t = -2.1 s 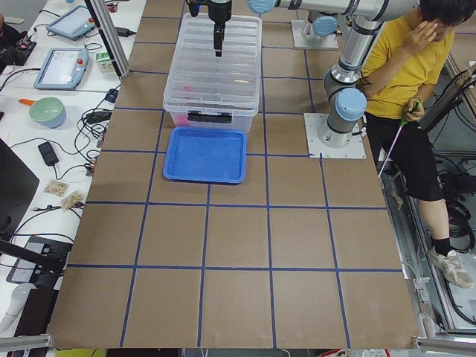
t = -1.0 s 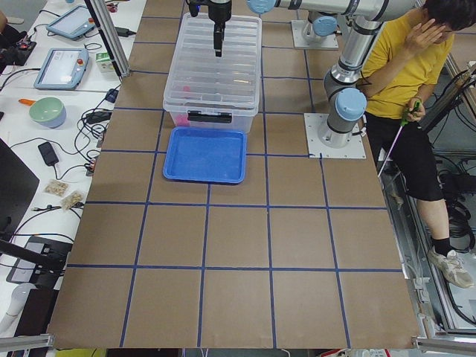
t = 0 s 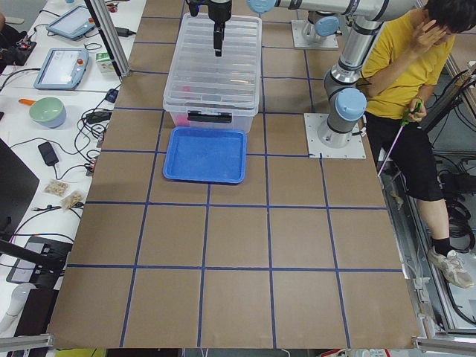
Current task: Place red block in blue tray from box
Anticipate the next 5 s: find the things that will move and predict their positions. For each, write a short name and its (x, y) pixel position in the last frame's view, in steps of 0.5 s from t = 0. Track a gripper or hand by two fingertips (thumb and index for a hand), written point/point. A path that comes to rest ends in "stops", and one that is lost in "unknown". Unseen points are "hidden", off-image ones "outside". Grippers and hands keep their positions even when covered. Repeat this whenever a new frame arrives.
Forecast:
clear plastic lid: (216, 58) (216, 57) (216, 55) (217, 52) (217, 46) (218, 41) (219, 36) (219, 33) stops
hand on the left: (425, 24)/(436, 21) (428, 25)/(437, 22) (431, 27)/(438, 24) (432, 28)/(437, 25) (432, 29)/(435, 26) (432, 29)/(434, 25) (432, 29)/(436, 25) (434, 30)/(439, 27) (434, 31)/(444, 29) (435, 32)/(448, 30) (436, 33)/(450, 31)
robot's left gripper: (218, 57)/(221, 42) (218, 57)/(221, 42) (218, 57)/(221, 42) (218, 57)/(221, 42) (218, 57)/(221, 42) (218, 57)/(221, 42) (218, 57)/(221, 42) (218, 57)/(221, 42) (219, 57)/(221, 42) (219, 59)/(222, 44) (221, 73)/(223, 58)
robot's right gripper: (223, 17)/(226, 7) (223, 20)/(226, 11) (222, 22)/(225, 12) (221, 19)/(225, 10) (220, 13)/(223, 4) (219, 9)/outside (220, 4)/outside (220, 1)/outside outside outside outside

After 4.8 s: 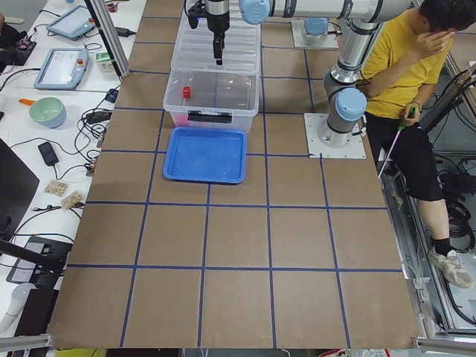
hand on the left: (436, 33)/(451, 31) (436, 33)/(450, 31) (436, 33)/(449, 31) (435, 33)/(447, 31) (432, 33)/(441, 30) (431, 33)/(439, 30) (431, 33)/(437, 30) (431, 32)/(436, 30) (432, 33)/(436, 30) (435, 35)/(438, 32) (436, 39)/(440, 38)
robot's left gripper: (220, 66)/(222, 51) (222, 87)/(225, 73) (226, 102)/(229, 88) (227, 107)/(230, 93) (227, 112)/(230, 97) (230, 117)/(232, 102) (229, 118)/(231, 103) (228, 118)/(230, 103) (228, 119)/(230, 106) (229, 118)/(230, 110) (223, 112)/(223, 107)

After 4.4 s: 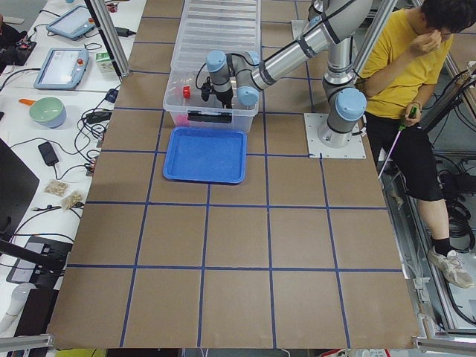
red block: hidden hidden hidden (205, 88) (204, 116) (203, 145) (204, 155) (207, 159) stops
hand on the left: (434, 34)/(438, 31) (436, 38)/(440, 37) (438, 42)/(442, 42) (439, 45)/(444, 47) (440, 51)/(445, 53) (441, 57)/(446, 59) (441, 59)/(446, 61) (442, 60)/(446, 61) (427, 87)/(430, 89) (408, 119)/(411, 123) (392, 148)/(394, 153)
robot's left gripper: (230, 119)/(230, 109) (224, 114)/(225, 109) (219, 100)/(219, 95) (213, 93)/(213, 87) (209, 124)/(210, 117) (207, 153)/(208, 146) (213, 163)/(214, 156) (210, 165)/(213, 148) (205, 135)/(208, 116) (211, 75)/(213, 60) (220, 58)/(222, 43)
robot's right gripper: outside outside outside outside outside outside outside outside outside outside (229, 2)/outside

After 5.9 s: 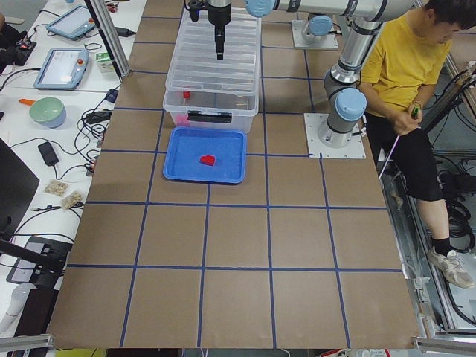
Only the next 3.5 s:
clear plastic lid: (217, 46) (217, 51) (216, 55) (216, 57) stops
hand on the left: (412, 119)/(418, 124) (425, 37)/(442, 37) (421, 27)/(444, 28) (419, 27)/(443, 29) (425, 30)/(445, 31) (431, 33)/(447, 34) (437, 35)/(451, 30) (442, 36)/(456, 26)
robot's right gripper: (228, 12)/(230, 3) (228, 16)/(230, 6) (227, 18)/(231, 9) (227, 19)/(231, 11) (223, 11)/(226, 2) outside outside outside

